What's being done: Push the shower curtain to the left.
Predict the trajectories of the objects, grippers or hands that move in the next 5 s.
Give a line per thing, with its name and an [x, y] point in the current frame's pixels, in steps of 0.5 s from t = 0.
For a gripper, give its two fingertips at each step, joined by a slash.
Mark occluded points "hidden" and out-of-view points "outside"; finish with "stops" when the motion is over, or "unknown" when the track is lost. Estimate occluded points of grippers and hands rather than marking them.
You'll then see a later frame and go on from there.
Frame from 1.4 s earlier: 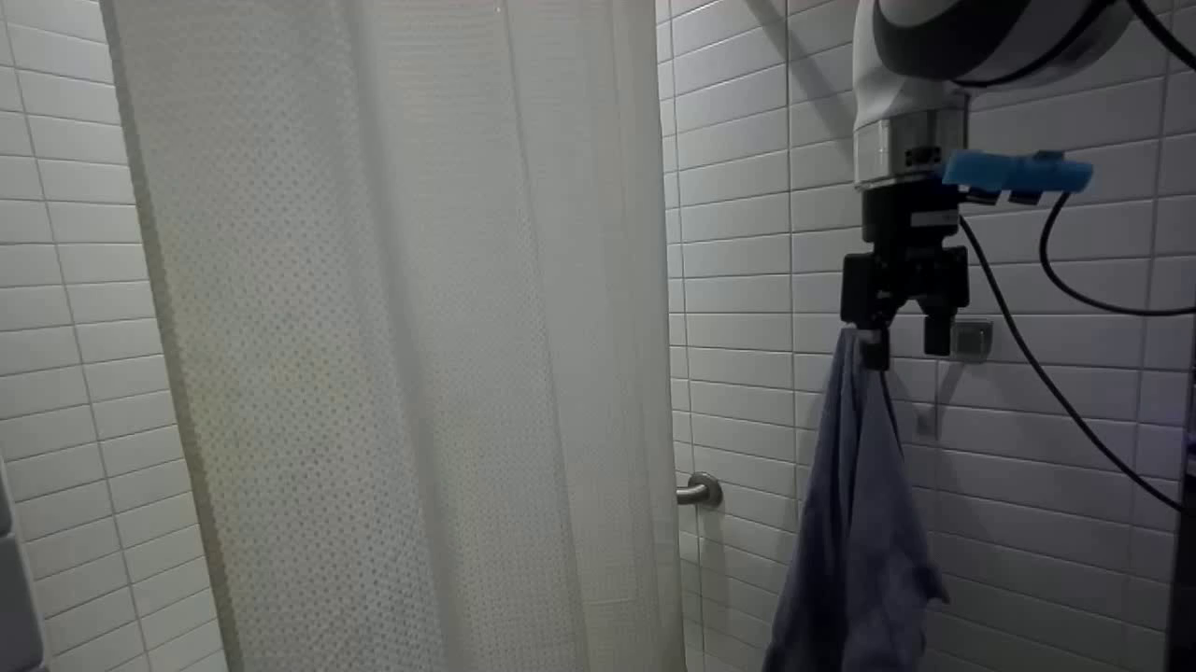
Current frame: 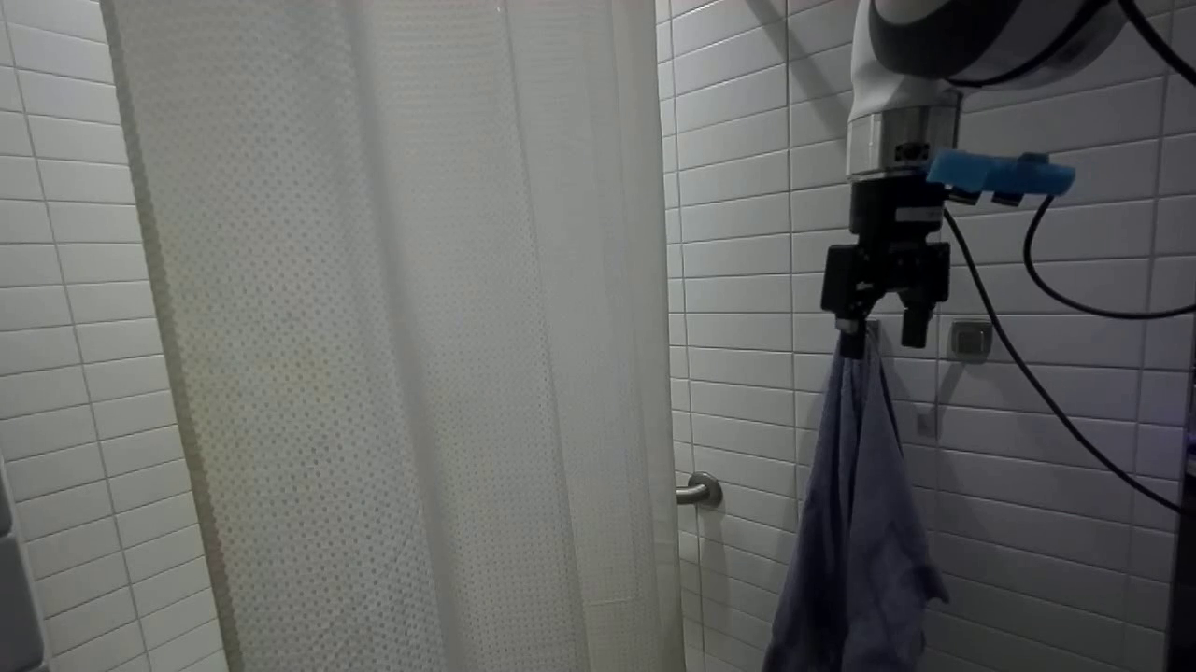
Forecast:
gripper: [910, 354]/[854, 364] [844, 337]/[788, 342] [837, 338]/[781, 344] [819, 337]/[767, 341] [764, 331]/[721, 323] [724, 321]/[683, 316] [726, 324]/[685, 319] [710, 310]/[670, 305] [683, 299]/[643, 288] [667, 299]/[629, 289] [663, 311]/[640, 305]

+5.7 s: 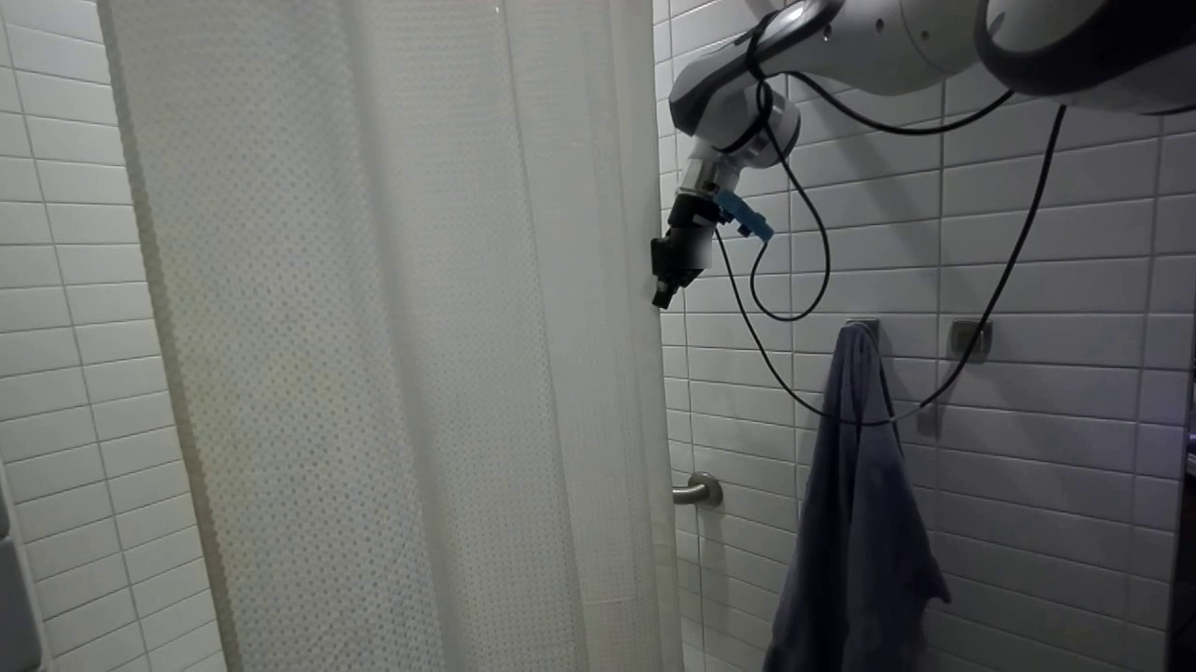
white shower curtain: [413, 329] [417, 329] [424, 332] [386, 333] [350, 334] [323, 337] [318, 343] [333, 339] [349, 336] stops
gripper: [659, 311]/[659, 311] [673, 311]/[673, 311] [677, 303]/[677, 303] [589, 312]/[589, 312] [524, 332]/[524, 332] [493, 320]/[493, 320] [469, 343]/[469, 343] [432, 424]/[414, 428] [541, 388]/[508, 399] [628, 325]/[591, 339] [708, 287]/[668, 300]

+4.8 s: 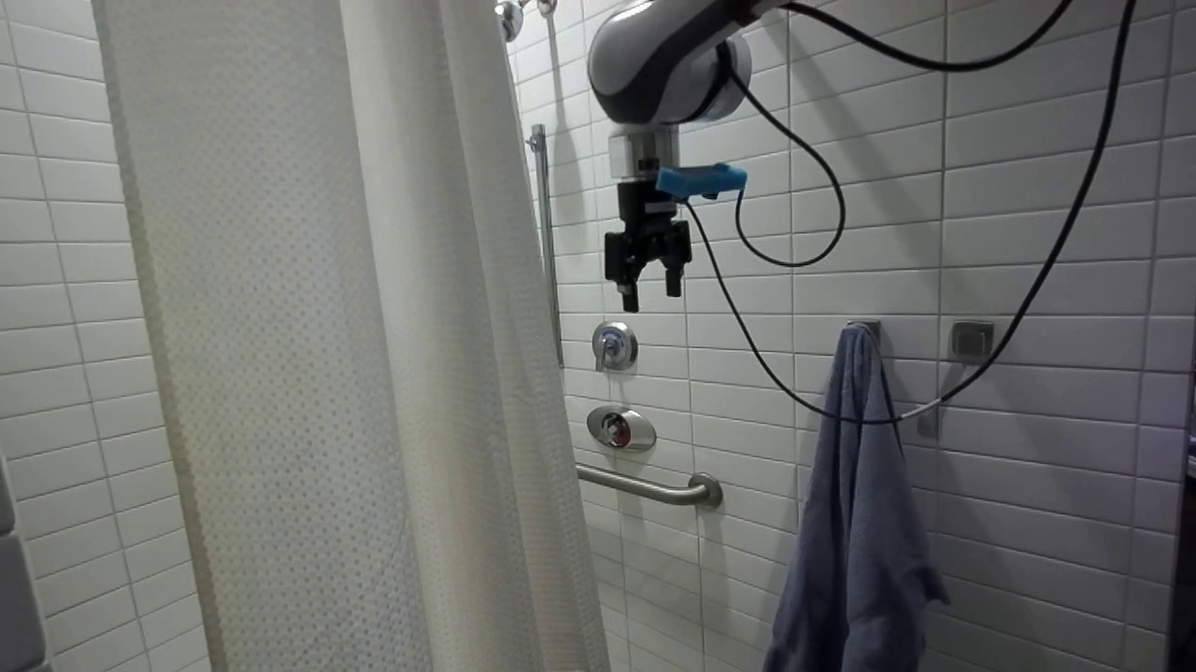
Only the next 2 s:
gripper: [673, 299]/[634, 314] [761, 269]/[718, 280] [814, 264]/[765, 268] stops

